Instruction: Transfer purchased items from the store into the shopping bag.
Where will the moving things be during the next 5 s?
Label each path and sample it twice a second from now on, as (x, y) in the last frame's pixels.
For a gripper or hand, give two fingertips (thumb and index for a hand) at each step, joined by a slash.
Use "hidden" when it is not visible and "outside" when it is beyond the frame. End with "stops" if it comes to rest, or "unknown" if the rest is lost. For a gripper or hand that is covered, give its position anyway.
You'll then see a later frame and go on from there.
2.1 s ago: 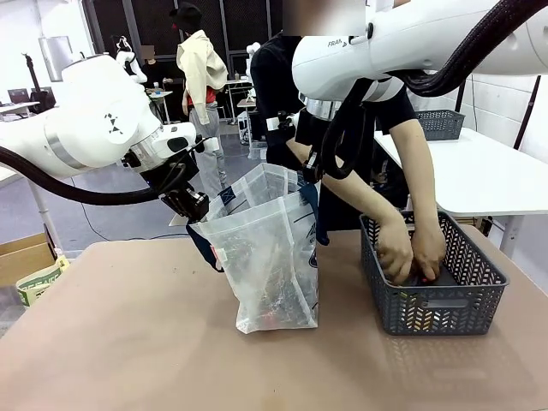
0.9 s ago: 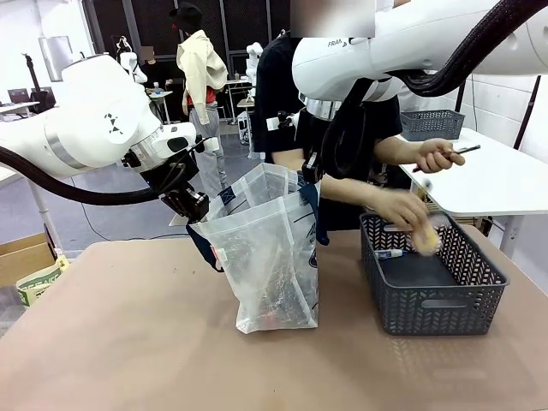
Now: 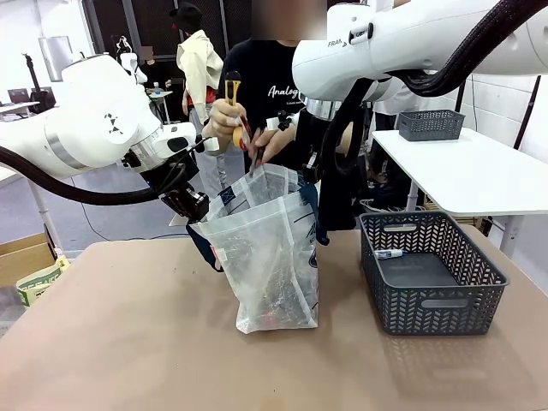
gray perforated plastic basket: (430, 274) (430, 274) (430, 274) (430, 274) (430, 274) (430, 274) (430, 274) (430, 274) (430, 274) (431, 257) (429, 213)
yellow and black utility knife: (233, 99) (247, 154) (264, 253) (271, 274) stops
yellow tape roll: (242, 138) (252, 186) (263, 256) (269, 262) stops
red and black pen: (255, 154) (271, 264) (269, 300) stops
white and blue marker: (389, 253) (389, 253) (389, 253) (389, 253) (389, 253) (389, 253) (389, 253) (389, 253) (389, 253) (386, 241) hidden
hand on the left: (244, 113)/(240, 121) (252, 160)/(244, 170) (259, 182)/(242, 205) (261, 193)/(255, 207) outside outside outside outside outside outside (278, 190)/(277, 205)
hand on the right: (255, 144)/(259, 164) (260, 172)/(270, 199) (278, 131)/(281, 167) (360, 201)/(366, 209) (360, 208)/(365, 217) (360, 214)/(364, 225) (369, 212)/(371, 226) (397, 206)/(391, 228) (402, 212)/(400, 226) (396, 203)/(397, 214) (391, 172)/(394, 185)

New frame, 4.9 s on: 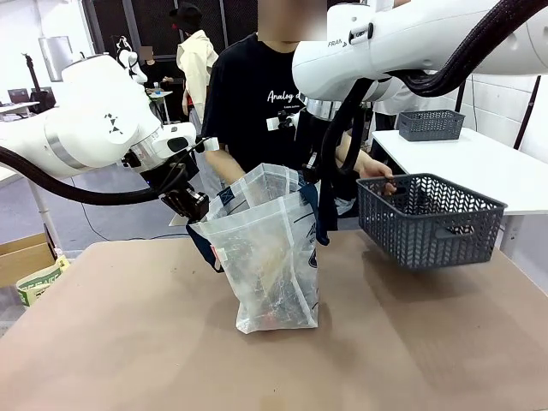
translucent shopping bag with blue handles: (264, 248) (265, 248) (265, 248) (266, 248) (269, 248) (271, 249) (273, 251) (274, 253) stops
gray perforated plastic basket: (428, 220) (432, 187) (437, 153) (450, 138) (476, 143) (497, 156) stops
hand on the left: (265, 195)/(264, 210) (326, 169)/(331, 188) (387, 142)/(399, 165) (417, 140)/(434, 153) (450, 140)/(467, 150) (475, 147)/(493, 158) (451, 160)/(460, 171) (392, 194)/(388, 205) (360, 228)/(354, 237) (368, 228)/(362, 238) (381, 226)/(375, 236)
hand on the right: (391, 176)/(394, 190) (390, 155)/(393, 166) (390, 134)/(391, 142) (414, 126)/(411, 134) (431, 133)/(433, 140) (453, 141)/(454, 151) (435, 144)/(433, 155) (408, 144)/(402, 153) outside outside outside
robot's left gripper: (207, 230)/(206, 230) (207, 231)/(207, 231) (211, 229)/(211, 228) (214, 226)/(213, 226) (222, 219)/(222, 219) (225, 219)/(224, 219) (251, 213)/(250, 213) (259, 209)/(259, 209) (258, 209)/(257, 210) (267, 209)/(266, 209) (267, 206)/(267, 206)
robot's right gripper: (310, 197)/(310, 197) (308, 197)/(307, 197) (305, 197)/(305, 197) (304, 197)/(303, 197) (296, 196)/(295, 196) (293, 196)/(292, 196) (285, 196)/(285, 196) (277, 195)/(277, 195) (276, 197)/(275, 197) (269, 199)/(269, 199) (264, 196)/(264, 196)

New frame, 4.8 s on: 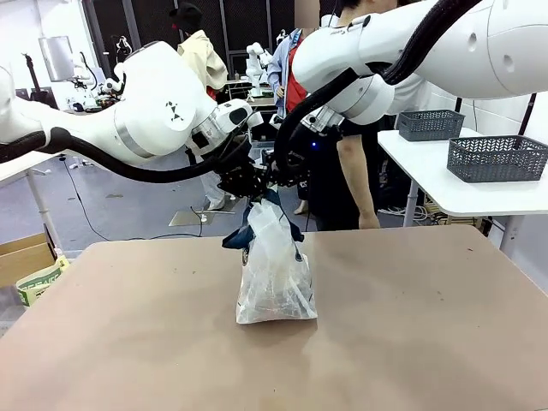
gray perforated plastic basket: (432, 125) (432, 125) (432, 125) (432, 125) (445, 125) (458, 124) (467, 137) (469, 142) stops
hand on the left: (379, 228)/(374, 238) (383, 223)/(377, 233) (379, 220)/(370, 229) (371, 218)/(361, 227) (372, 218)/(362, 226) (372, 218)/(363, 226) (369, 218)/(359, 226) (364, 218)/(354, 226) (361, 220)/(353, 228) (359, 221)/(352, 229) (353, 218)/(348, 227)
hand on the right: outside outside (408, 115)/(408, 130) (409, 115)/(409, 131) (420, 115)/(420, 131) (431, 115)/(430, 132) (437, 125)/(436, 143) (441, 131)/(440, 148) (414, 142)/(411, 153) (397, 148)/(393, 157) outside
robot's left gripper: (267, 206)/(267, 206) (267, 207)/(267, 207) (274, 200)/(262, 203) (281, 192)/(259, 200) (282, 192)/(261, 202) (283, 190)/(261, 199) (286, 190)/(265, 199) (289, 191)/(267, 200) (290, 193)/(266, 205) (291, 201)/(266, 212) (292, 208)/(266, 218)

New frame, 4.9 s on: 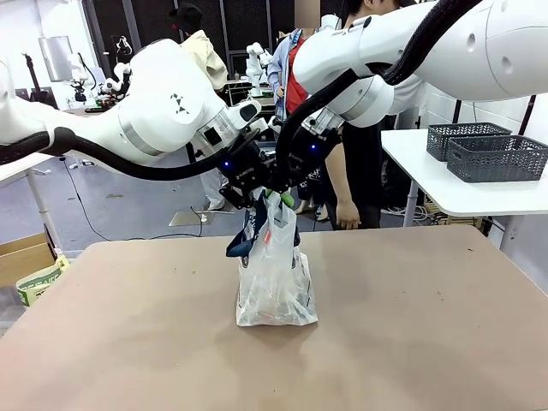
hand on the left: (358, 221)/(351, 229) (334, 207)/(334, 218) (321, 196)/(325, 209) (321, 193)/(326, 206) (321, 194)/(326, 207) (322, 197)/(326, 209) (322, 200)/(326, 212) (323, 201)/(330, 212) (325, 204)/(332, 213) (329, 207)/(334, 214) (343, 216)/(348, 222)
robot's left gripper: (292, 206)/(266, 217) (293, 210)/(268, 220) (286, 214)/(274, 218) (274, 212)/(273, 212) stops
robot's right gripper: (262, 200)/(262, 199) (262, 200)/(262, 200) (262, 200)/(262, 200) (262, 198)/(262, 198) (262, 198)/(262, 198) (265, 198)/(259, 195) (282, 188)/(262, 174) (316, 183)/(289, 163) (353, 160)/(335, 161) (330, 149)/(319, 162) (328, 149)/(318, 162)

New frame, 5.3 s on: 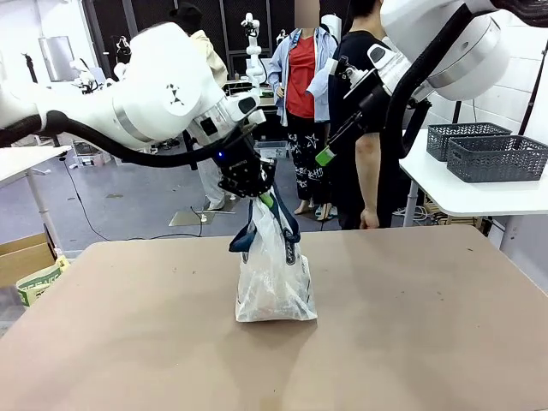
translucent shopping bag with blue handles: (273, 255) (235, 221) (204, 224) (163, 201) (96, 201) (60, 225) (50, 242) (54, 248) (58, 255) stops
hand on the left: (361, 226)/(367, 233) (370, 226)/(375, 234) (380, 229)/(387, 236) (397, 226)/(393, 236) stops
robot's left gripper: (271, 209)/(270, 209) (224, 175)/(222, 175) (198, 170)/(196, 169) (154, 144)/(152, 144) (78, 139)/(76, 139) (28, 177)/(26, 177) (31, 186)/(29, 186) (41, 195)/(39, 195) (29, 203)/(27, 203) (19, 216)/(17, 216) (21, 218)/(19, 218)

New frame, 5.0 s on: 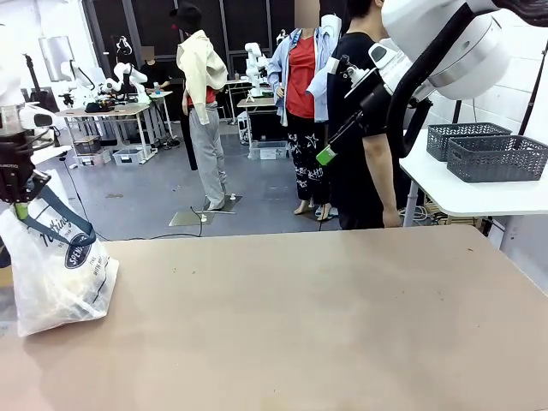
hand on the left: (399, 226)/(395, 236) (397, 226)/(393, 236) (397, 224)/(393, 235) (398, 223)/(394, 234) (398, 224)/(394, 235) (397, 223)/(393, 234) (397, 223)/(392, 232) (396, 219)/(387, 228) (394, 216)/(383, 223) (392, 216)/(381, 223) (396, 215)/(386, 223)
robot's left gripper: (21, 218)/(19, 218) (24, 219)/(22, 219) (28, 219)/(20, 219) (39, 211)/(8, 209) (46, 199)/outside (53, 191)/(8, 189) (58, 188)/(23, 189) (61, 180)/(52, 181) (64, 168)/(66, 172) (64, 169)/(67, 173) (68, 163)/(71, 162)

